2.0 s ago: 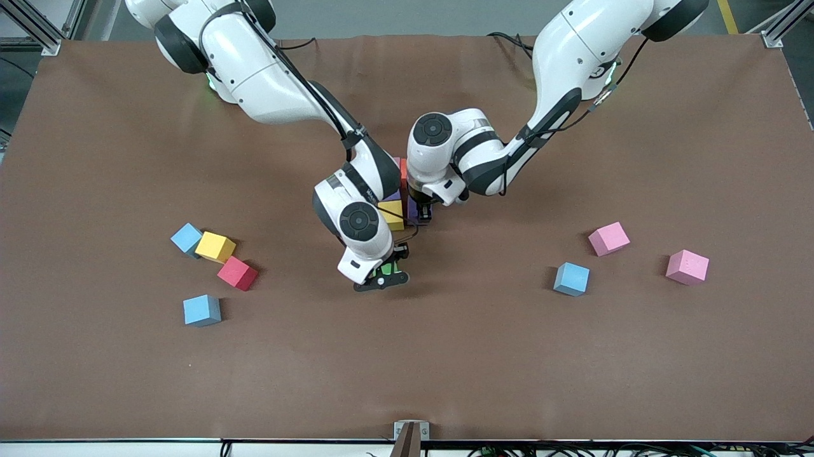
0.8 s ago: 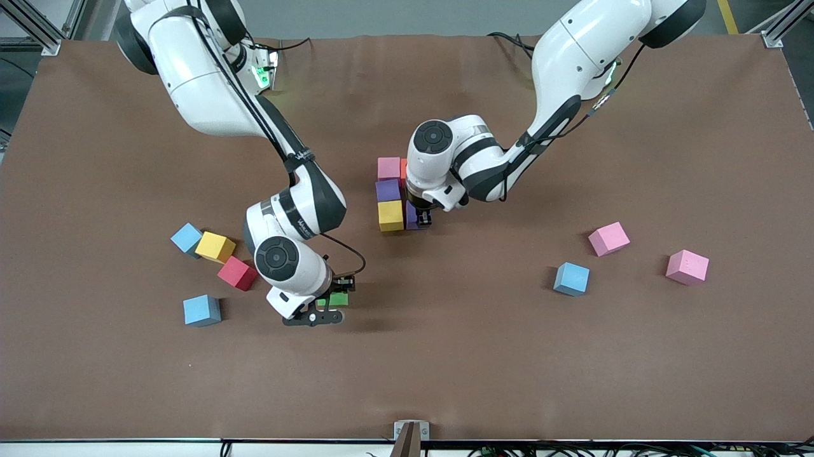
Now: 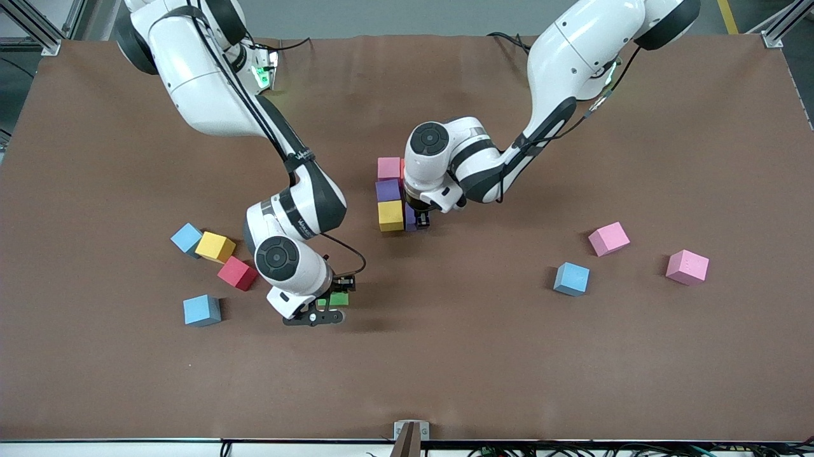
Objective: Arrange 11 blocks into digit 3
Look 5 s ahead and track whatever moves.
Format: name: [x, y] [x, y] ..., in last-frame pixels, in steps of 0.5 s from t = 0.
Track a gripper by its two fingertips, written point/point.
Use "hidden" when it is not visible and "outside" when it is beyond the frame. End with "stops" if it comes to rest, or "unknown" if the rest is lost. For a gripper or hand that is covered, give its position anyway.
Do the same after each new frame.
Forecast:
green block: [333, 293] [333, 293] [333, 293] [335, 293] [349, 291] [363, 284] [382, 265] [389, 255] [389, 248] [390, 242] [389, 241]
robot's left gripper: [419, 225]/[416, 207] [417, 224]/[415, 206] [415, 223]/[413, 205] [415, 226]/[413, 199] [416, 231]/[414, 201] [423, 227]/[420, 197] [473, 246]/[467, 212] [536, 278]/[533, 241] [569, 293]/[576, 257] [574, 295]/[581, 261] [575, 293]/[582, 260]
robot's right gripper: [323, 291]/[345, 290] [323, 291]/[345, 290] [324, 291]/[346, 290] [324, 291]/[346, 289] [338, 288]/[360, 287] [352, 281]/[373, 279] [371, 264]/[391, 263] [377, 253]/[397, 251] [374, 247]/[394, 245] [378, 244]/[398, 242] [379, 242]/[400, 240]

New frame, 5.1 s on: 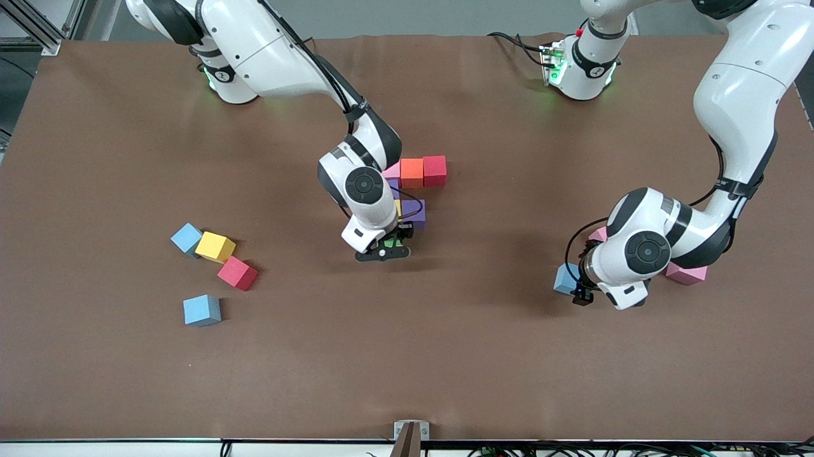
light blue block: [571, 279] [571, 279] [559, 274] [519, 260] [472, 236] [459, 225] [446, 216] [439, 215] stops
light blue block: [202, 310] [202, 310] [202, 310] [202, 310] [202, 310] [202, 310] [202, 310] [203, 310] [246, 303] [306, 294] [366, 285]
robot's left gripper: [576, 293]/[583, 259] [571, 290]/[576, 262] [567, 287]/[570, 266] [524, 274]/[524, 252] [467, 241]/[465, 219] [453, 227]/[451, 207] [446, 223]/[445, 203] [438, 221]/[437, 201] [436, 223]/[435, 204] [436, 223]/[435, 204] [436, 230]/[435, 200]
robot's right gripper: [379, 242]/[400, 240] [374, 244]/[405, 241] [333, 264]/[370, 263] [240, 294]/[278, 285] [173, 311]/[210, 300] [172, 318]/[208, 307] [179, 318]/[214, 308] [190, 315]/[212, 309] [218, 310]/[238, 303] [308, 288]/[329, 286] [356, 284]/[377, 281]

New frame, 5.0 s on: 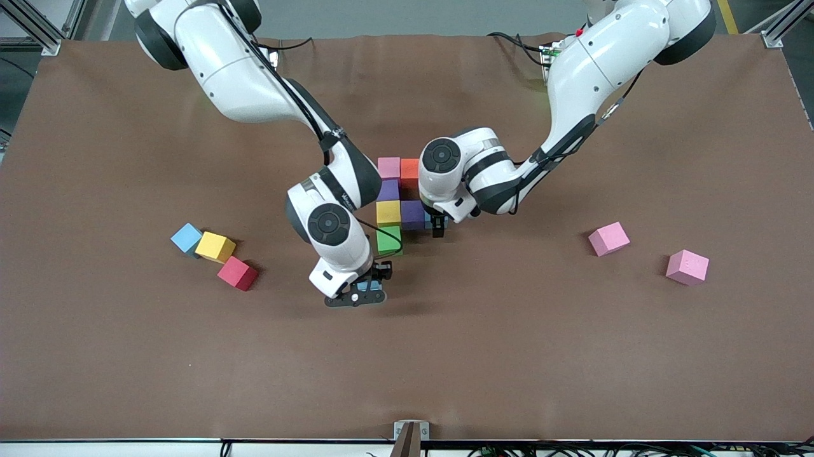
light blue block: [369, 284] [384, 279] [390, 274] [391, 270] [391, 267] stops
pink block: [609, 239] [609, 239] [609, 239] [609, 239] [609, 239] [609, 239] [609, 239] [609, 239] [609, 239] [594, 246] [561, 262]
robot's left gripper: [436, 230]/[435, 200] [444, 231]/[442, 200] [455, 236]/[454, 204] [513, 264]/[518, 229] [565, 270]/[586, 240] [614, 260]/[646, 240] [623, 253]/[652, 237] [602, 251]/[630, 238] [605, 247]/[634, 235] [603, 248]/[622, 240] [584, 272]/[599, 261]
robot's right gripper: [358, 284]/[378, 281] [375, 281]/[395, 279] [380, 277]/[399, 275] [382, 268]/[402, 266] [383, 267]/[402, 265] [382, 265]/[401, 263] [371, 267]/[404, 265] [373, 266]/[410, 262] [300, 231]/[347, 230] [176, 200]/[228, 193] [71, 192]/[121, 186]

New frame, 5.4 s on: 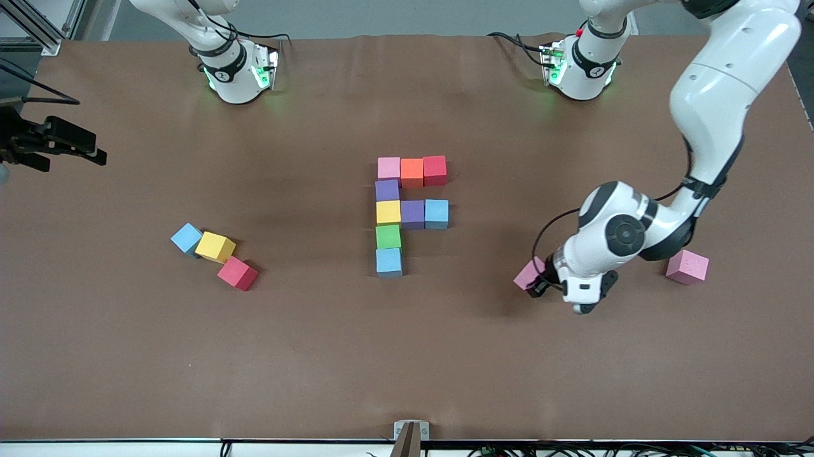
pink block: [533, 275] [472, 275] [443, 266] [429, 264] [421, 264] [416, 261] stops
robot's left gripper: [528, 289]/[541, 274] [471, 289]/[480, 271] [444, 279]/[448, 259] [433, 275]/[432, 255] [425, 276]/[424, 256] [419, 272]/[419, 252] [419, 272]/[419, 252] [418, 272]/[418, 252] [416, 275]/[417, 251] [418, 283]/[419, 251] [418, 278]/[420, 244]
robot's right gripper: [51, 166]/[104, 159] [42, 163]/[97, 160] [27, 157]/[84, 155] [1, 142]/[60, 144] [11, 140]/[69, 144] [17, 118]/[73, 122] [28, 128]/[82, 132] [39, 131]/[93, 135] stops

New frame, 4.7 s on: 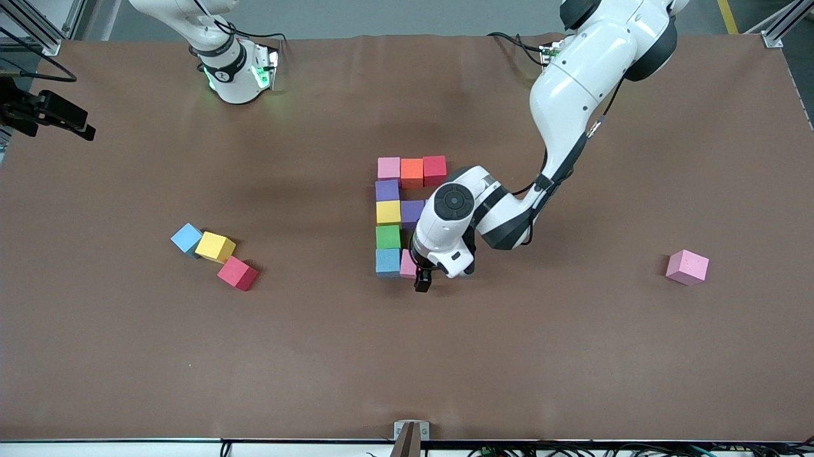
pink block: [687, 267] [687, 267] [687, 267] [687, 267] hidden hidden [687, 267] [687, 267] [685, 268] [677, 273] [658, 283]
robot's left gripper: [417, 285]/[419, 252] [428, 276]/[432, 241] [504, 290]/[515, 253] [586, 281]/[608, 251] [617, 265]/[648, 244] [663, 258]/[697, 246] [677, 258]/[714, 261] [675, 257]/[710, 268] [676, 258]/[710, 271] [677, 265]/[699, 272] [648, 283]/[670, 283]

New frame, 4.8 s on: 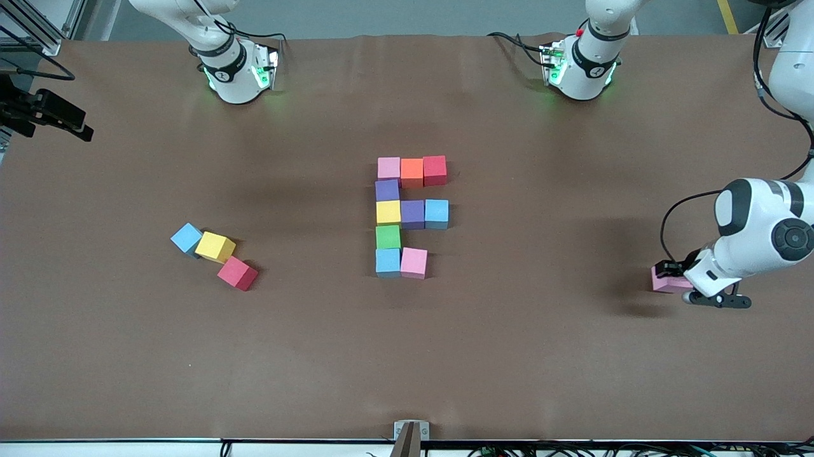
pink block: [672, 277] [629, 291] [563, 284] [500, 274] [466, 274] [446, 273] [441, 269] [441, 266] stops
robot's left gripper: [662, 275]/[684, 277] [621, 296]/[642, 290] [554, 294]/[566, 277] [496, 285]/[500, 263] [466, 286]/[463, 265] [443, 284]/[440, 264] [441, 280]/[438, 260] [440, 276]/[437, 256] [437, 274]/[435, 254] [435, 272]/[433, 252] [434, 274]/[433, 246]

